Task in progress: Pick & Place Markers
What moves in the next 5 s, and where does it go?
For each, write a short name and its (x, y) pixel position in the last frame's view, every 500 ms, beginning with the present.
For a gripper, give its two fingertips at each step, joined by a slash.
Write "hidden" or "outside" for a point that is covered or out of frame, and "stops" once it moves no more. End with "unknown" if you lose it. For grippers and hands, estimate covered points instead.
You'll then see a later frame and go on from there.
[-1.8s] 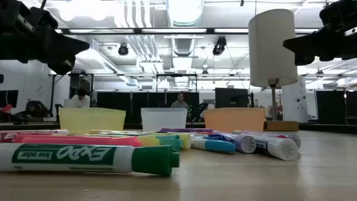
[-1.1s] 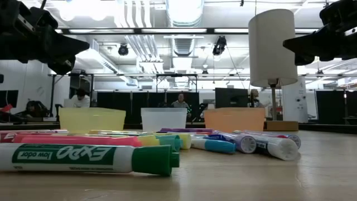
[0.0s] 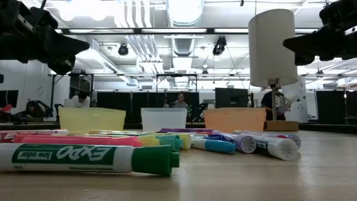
purple highlighter: (186, 131) (186, 131) (186, 131) (186, 131) (186, 131) (187, 131) (188, 126) (190, 118) (207, 91) (223, 92) (231, 103)
robot's right gripper: (284, 44)/(284, 44) (280, 41)/(280, 41) (254, 53)/(255, 61) (206, 65)/(208, 69) (179, 96)/(183, 97) (181, 130)/(184, 129) (187, 135)/(189, 135) (188, 118)/(189, 118) (206, 85)/(207, 85) (223, 96)/(224, 95) (228, 108)/(230, 107)

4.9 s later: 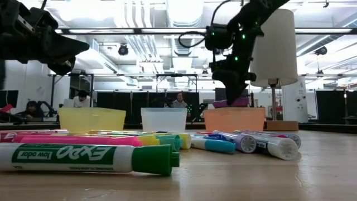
blue highlighter: (272, 138) (272, 138) (272, 138) (272, 138) (272, 138) (272, 139) (280, 139) (287, 140) (298, 139) (287, 122) (259, 101)
magenta Expo marker: (262, 140) (262, 140) (262, 140) (262, 140) (262, 140) (262, 140) (267, 140) (271, 140) (268, 140) stops
robot's right gripper: (229, 105)/(230, 105) (232, 115)/(234, 114) (228, 114)/(232, 114) (225, 103)/(229, 104) (236, 95)/(240, 97) (235, 104)/(244, 109) (238, 125)/(249, 128) (250, 138)/(258, 139) (256, 141)/(260, 141) (249, 122)/(252, 122) (231, 92)/(233, 92)

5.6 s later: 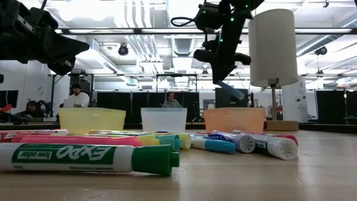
green Expo marker: (84, 159) (84, 159) (84, 159) (84, 159) (84, 159) (84, 159) (84, 159) (84, 159) (84, 159) (84, 159) (68, 169)
teal highlighter: (131, 143) (131, 143) (131, 143) (131, 143) (131, 143) (131, 143) (131, 143) (131, 143) (131, 143) (131, 143) (119, 145)
yellow highlighter: (104, 143) (104, 143) (104, 143) (104, 143) (104, 143) (104, 143) (104, 143) (104, 143) (104, 143) (102, 144) (71, 149)
bright pink highlighter: (81, 145) (81, 145) (81, 145) (81, 145) (81, 145) (81, 145) (81, 145) (81, 145) (81, 145) (79, 146) (47, 153)
dark pink highlighter: (59, 141) (59, 141) (59, 141) (59, 141) (59, 141) (59, 141) (59, 141) (59, 141) (59, 141) (58, 141) (39, 143)
robot's right gripper: (215, 84)/(217, 84) (220, 103)/(222, 103) (220, 111)/(223, 110) (219, 111)/(224, 110) (214, 108)/(221, 107) (194, 89)/(200, 89) (175, 77)/(179, 77) (163, 61)/(166, 62) (153, 81)/(157, 85) (159, 112)/(161, 115) (168, 143)/(169, 144)

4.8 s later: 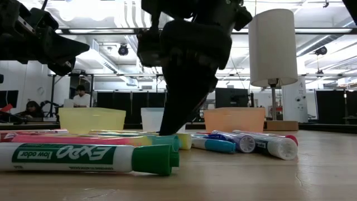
yellow highlighter: (144, 140) (145, 140) (142, 140) (140, 139) (143, 117) (177, 84) (212, 83) (230, 99) (234, 107) hidden hidden
green Expo marker: (84, 159) (45, 184) hidden hidden hidden hidden hidden hidden hidden hidden hidden
teal highlighter: (130, 143) (104, 149) (67, 156) (94, 151) (110, 147) (132, 142) (145, 139) (149, 138) stops
yellow highlighter: (96, 145) (33, 156) (8, 176) (4, 179) stops
bright pink highlighter: (73, 147) (8, 162) hidden hidden hidden hidden hidden hidden hidden hidden hidden
dark pink highlighter: (56, 142) (14, 145) hidden (6, 149) (24, 145) (53, 141) (60, 141) (46, 142) (44, 142) (55, 141) (39, 143)
magenta Expo marker: (268, 140) (277, 140) (295, 140) (310, 139) (324, 138) (336, 137) (343, 136) (349, 135) (354, 135) (353, 135) (349, 136)
white marker with dark green label: (266, 145) (278, 145) (289, 144) (279, 145) stops
indigo Expo marker: (234, 141) (243, 141) (244, 141) (243, 141) stops
robot's right gripper: (165, 136)/(166, 137) (169, 148)/(170, 148) (167, 148)/(168, 148) (162, 143)/(163, 143) (162, 121)/(163, 121) (199, 83)/(200, 82) (221, 80)/(223, 79) (239, 102)/(242, 101) (239, 109)/(243, 107) (237, 107)/(240, 106) (219, 91)/(222, 90)

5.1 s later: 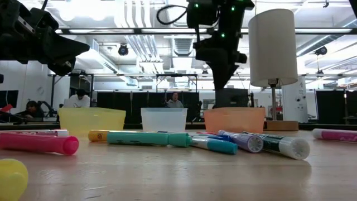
yellow highlighter: (1, 180) (1, 180) (1, 180) (1, 180) (1, 180) (1, 180) (1, 180) (1, 180) (1, 180) (4, 179) (20, 171)
dark pink highlighter: (36, 143) (54, 141) (55, 141) (55, 141) (53, 141) (46, 142) (45, 142) (50, 142) stops
robot's left gripper: (87, 57)/(87, 57) (87, 57)/(87, 57) (87, 57)/(87, 57) (87, 56)/(87, 56) (89, 39)/(89, 39) (94, 36)/(88, 24) (109, 31)/(101, 11) outside outside outside outside
robot's right gripper: (218, 89)/(220, 89) (218, 86)/(220, 86) (236, 71)/(236, 71) (223, 25)/(223, 25) (237, 12)/(237, 12) (261, 27)/(261, 27) (269, 40)/(269, 40) (269, 43)/(269, 43) stops

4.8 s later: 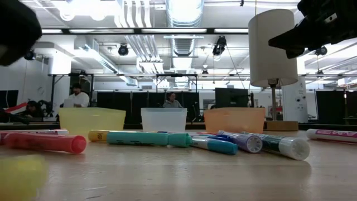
green Expo marker: hidden hidden (73, 121) (92, 49) (84, 74) (96, 94) (94, 102) hidden hidden hidden hidden
yellow highlighter: (8, 178) (37, 161) (63, 146) (70, 144) stops
bright pink highlighter: hidden hidden (8, 174) (27, 150) (34, 147) stops
robot's left gripper: outside outside (48, 104)/(32, 108) (85, 38)/(84, 40) (79, 77)/(81, 78) (93, 92)/(96, 94) (94, 107)/(97, 107) (93, 116)/(97, 118) (93, 101)/(99, 104) (106, 93)/(111, 94) (103, 88)/(106, 87)

